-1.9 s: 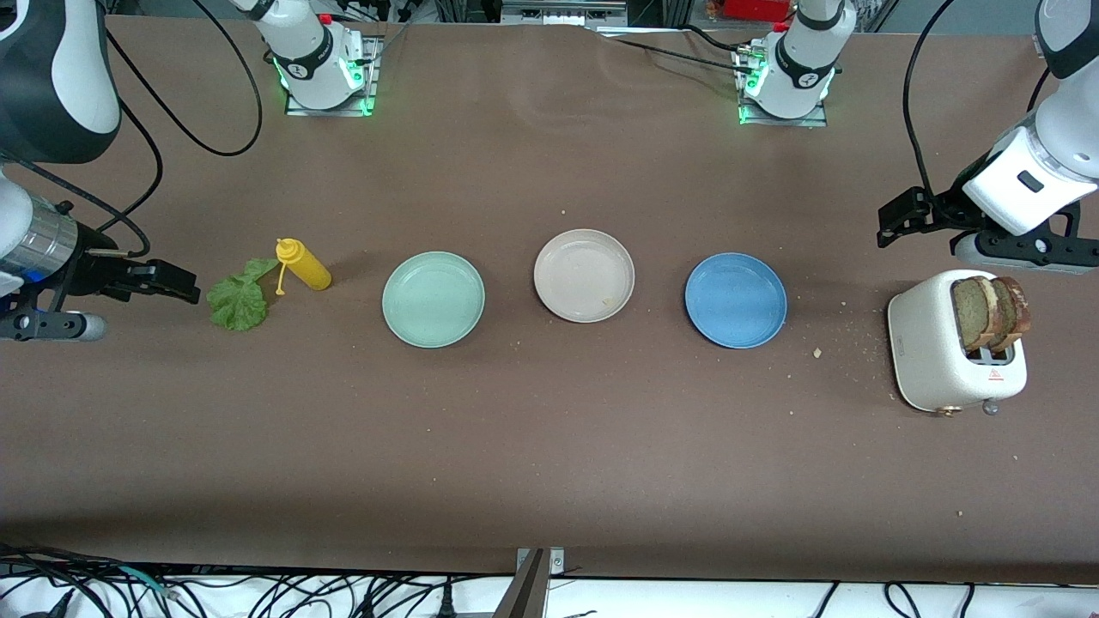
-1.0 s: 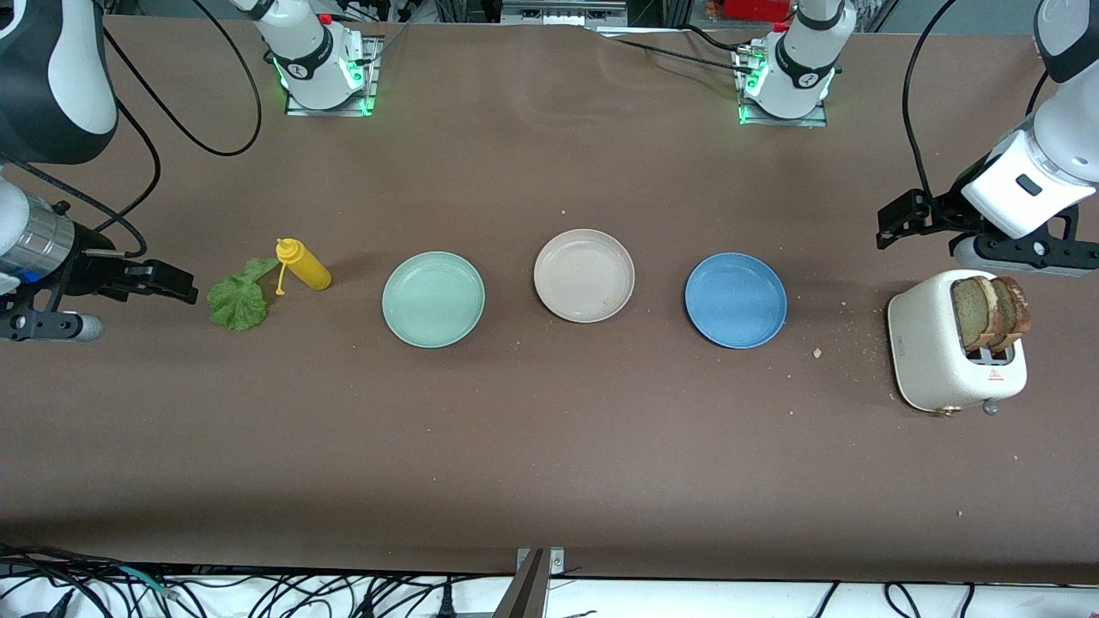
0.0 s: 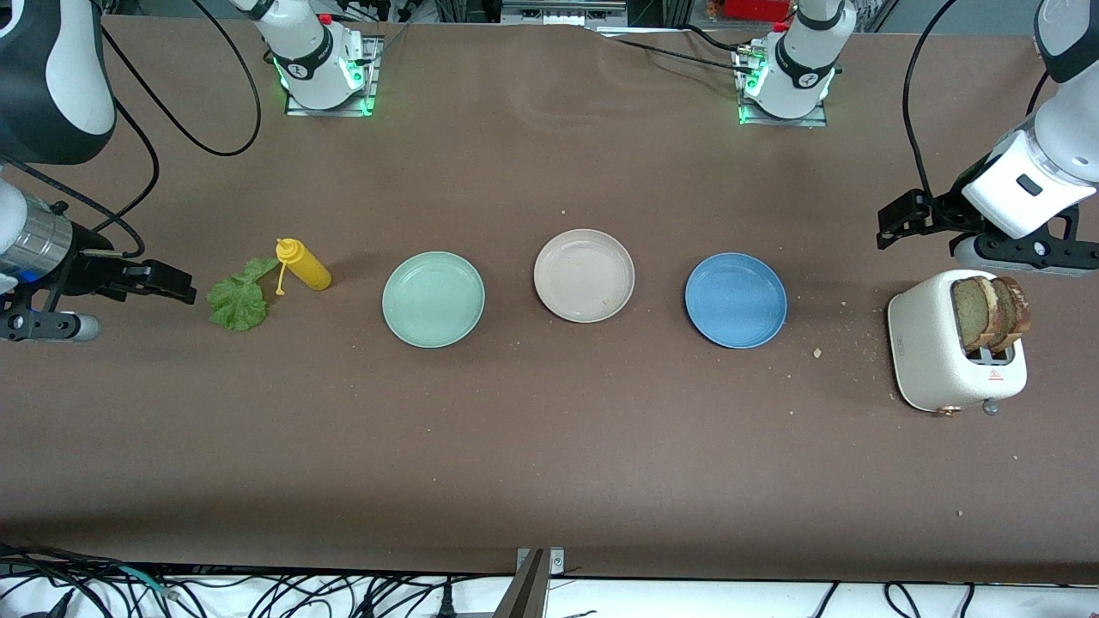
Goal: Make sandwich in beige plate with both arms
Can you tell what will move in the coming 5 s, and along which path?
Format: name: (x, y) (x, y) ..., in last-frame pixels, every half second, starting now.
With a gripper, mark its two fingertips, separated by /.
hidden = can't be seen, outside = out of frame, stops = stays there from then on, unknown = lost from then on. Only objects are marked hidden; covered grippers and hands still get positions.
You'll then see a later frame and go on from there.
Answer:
robot's left gripper: (881, 241)/(948, 249) (882, 242)/(949, 249) (884, 242)/(950, 249) (883, 244)/(949, 250) (886, 244)/(952, 250) (912, 257)/(978, 260) (917, 260)/(983, 263) (928, 266)/(994, 272) (952, 298)/(1018, 306) (955, 302)/(1014, 308) (957, 303)/(994, 306)

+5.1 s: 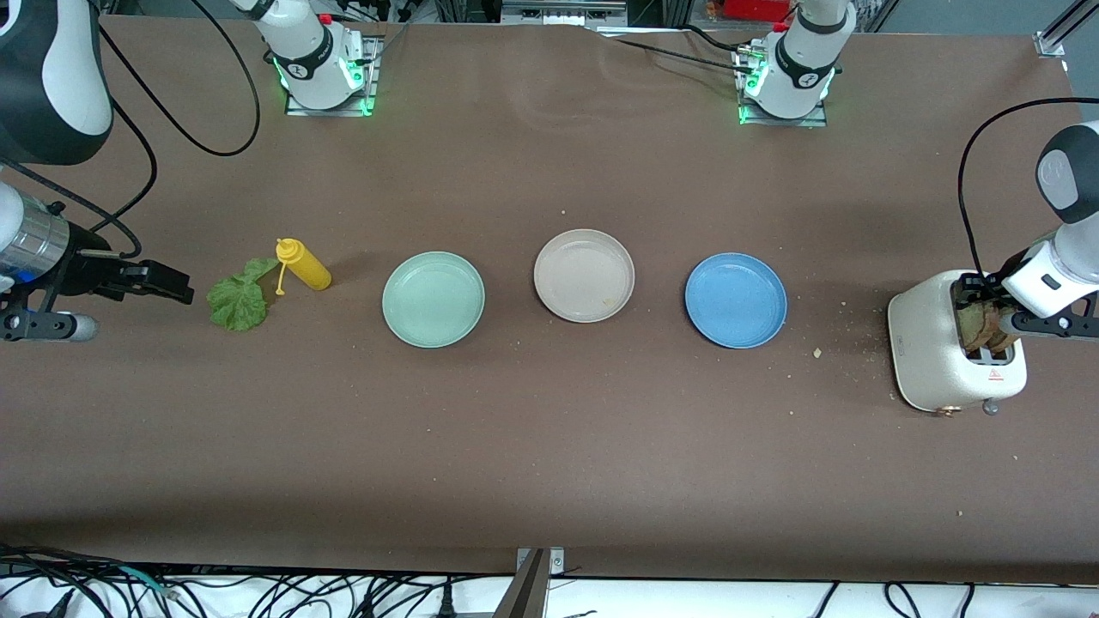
bread slice: (975, 314) (978, 311) (968, 297) (845, 288) (722, 279) (607, 271) (593, 271) stops
robot's left gripper: (959, 303)/(989, 306) (983, 302)/(990, 303) (1000, 282)/(1006, 282) (880, 271)/(885, 273) (702, 253)/(705, 255) (626, 271)/(628, 272) (608, 269)/(610, 271) (594, 266)/(610, 277) (624, 270)/(652, 297) (701, 288)/(738, 316) (794, 267)/(850, 293)

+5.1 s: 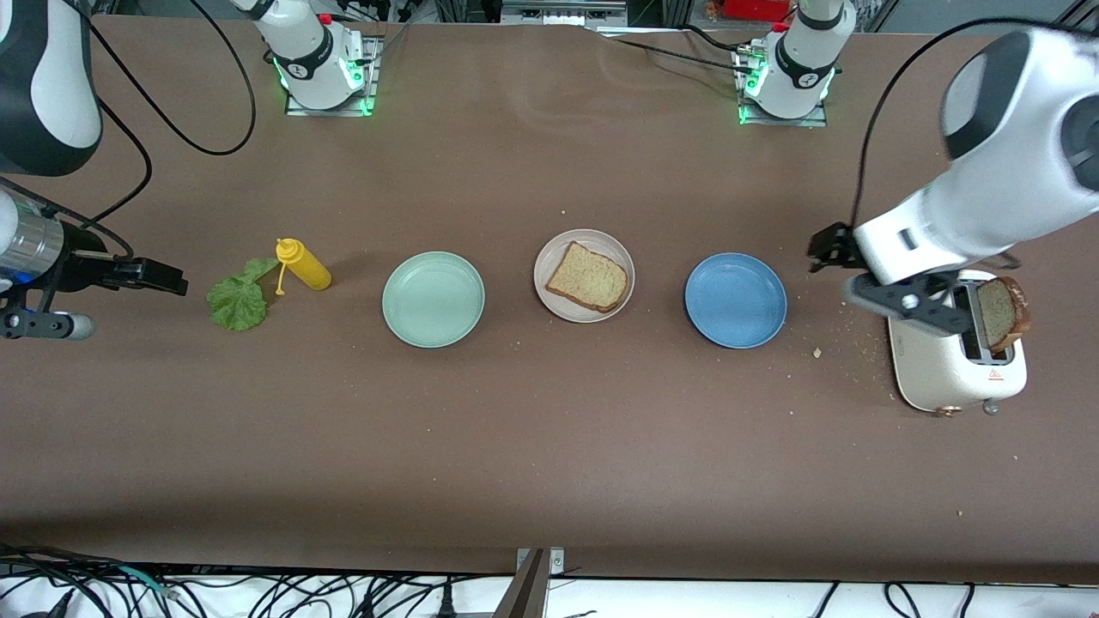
robot's left gripper: (813, 266)/(873, 290) (905, 232)/(977, 246) (894, 232)/(964, 247) stops
robot's right gripper: (119, 284)/(180, 288) (138, 276)/(197, 277) (167, 272)/(213, 248) (196, 269)/(223, 231) (222, 274)/(238, 227) (252, 272)/(259, 225) (272, 275)/(277, 231) (295, 277)/(299, 234) (304, 281)/(309, 238) (311, 280)/(315, 250) (317, 289)/(319, 274)

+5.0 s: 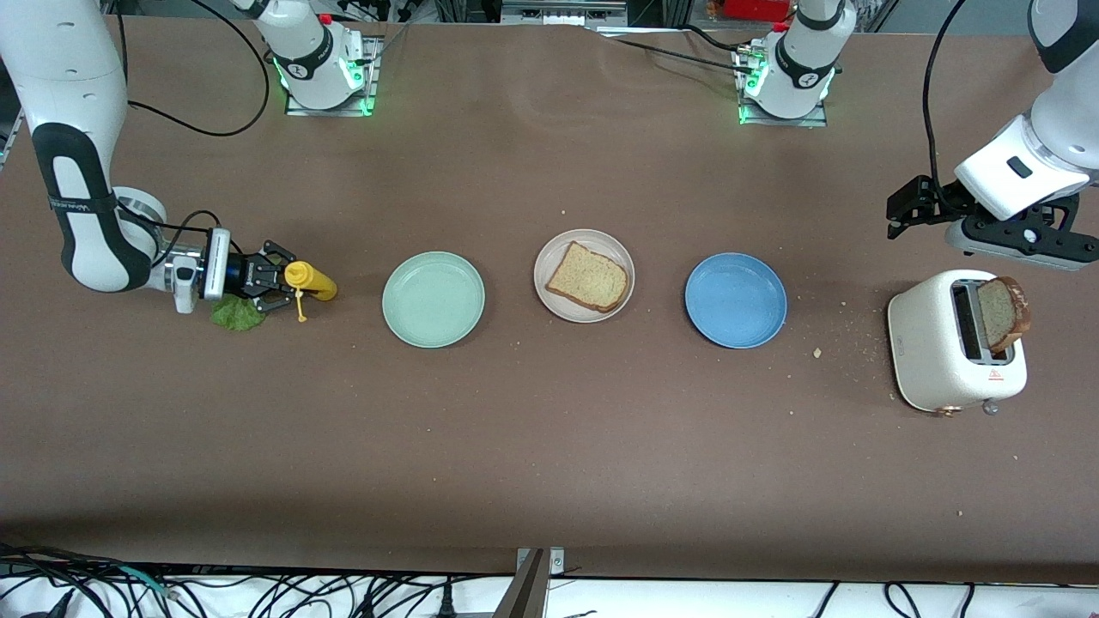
yellow mustard bottle: (311, 280) (340, 312) (395, 309) (452, 281) (493, 255) (507, 256) (510, 265) (477, 279) (414, 297) (350, 315) (312, 306)
robot's right gripper: (317, 289)/(319, 274) (342, 315)/(343, 309) (383, 313)/(384, 306) (428, 291)/(429, 285) (475, 248)/(476, 243) (489, 258)/(490, 254) (489, 260)/(489, 257) (496, 276)/(496, 273) (422, 313)/(424, 307) (332, 335)/(334, 328) (301, 305)/(301, 298)

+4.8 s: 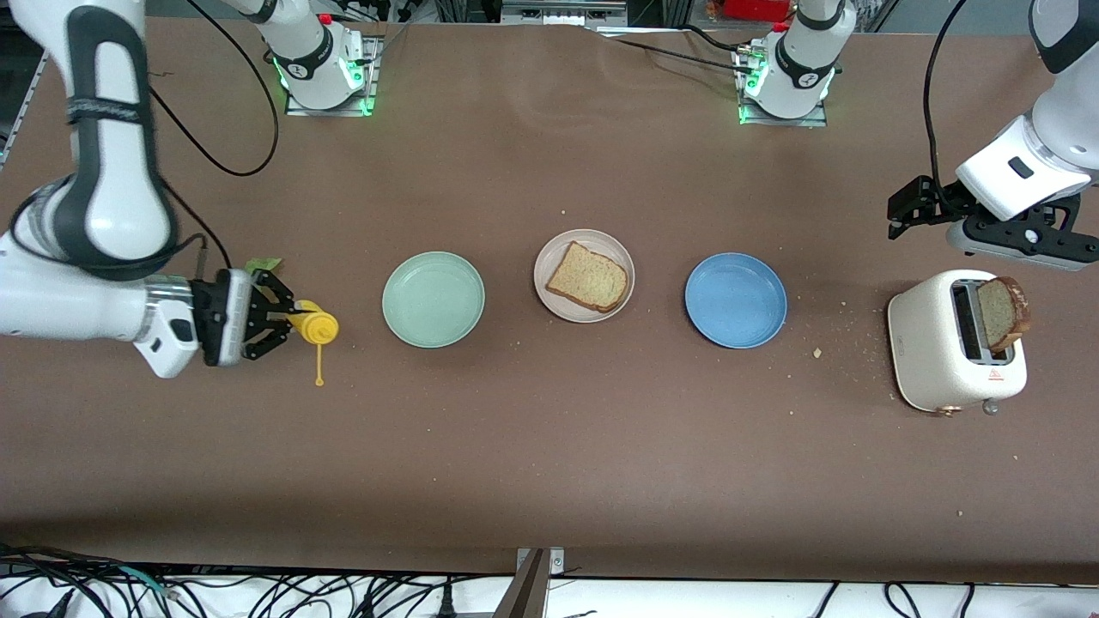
yellow mustard bottle: (316, 324) (307, 284) (303, 260) stops
robot's right gripper: (311, 321)/(312, 314) (302, 284)/(302, 278) (308, 261)/(308, 255) (317, 264)/(317, 258) (319, 269)/(319, 264) (315, 285)/(314, 251) (270, 310)/(269, 264) (188, 315)/(199, 273) (137, 310)/(178, 295) (172, 312)/(220, 311) (204, 306)/(248, 308)

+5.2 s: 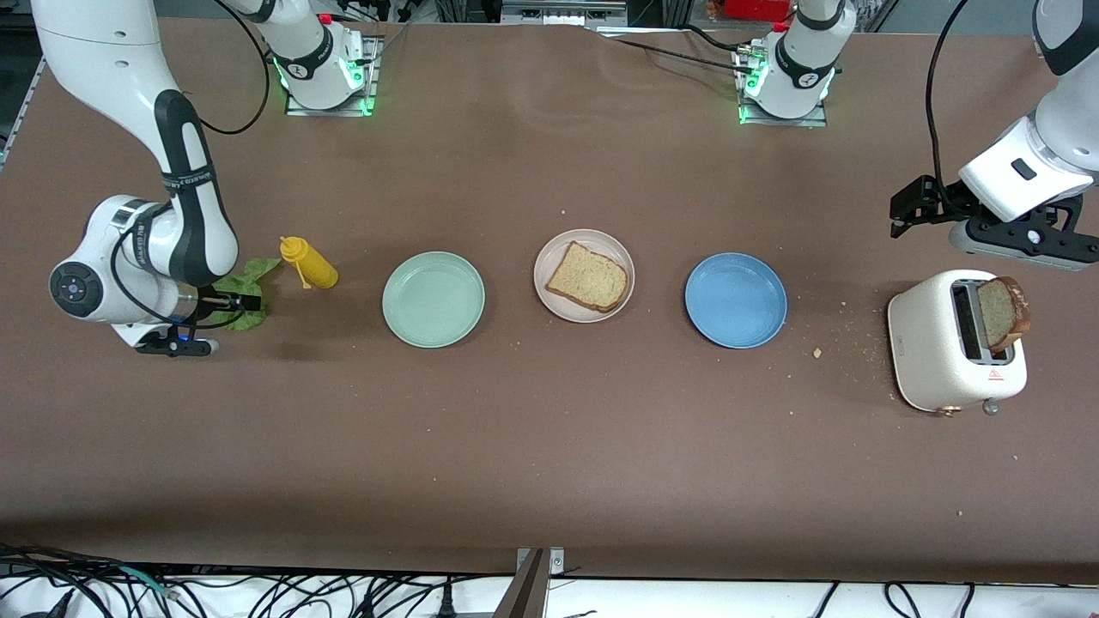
green lettuce leaf: (240, 297) (240, 297) (240, 297) (242, 294) (229, 295) (203, 282) (275, 260) (438, 236) (542, 242) (573, 259) (585, 269)
robot's right gripper: (210, 300)/(254, 303) (219, 290)/(262, 293) (231, 287)/(259, 289) (245, 288)/(249, 288) (235, 293)/(238, 293) (194, 278)/(197, 278) (257, 260)/(260, 261) (430, 225)/(433, 227) (545, 229)/(547, 231) (571, 247)/(573, 248) (580, 257)/(582, 259)

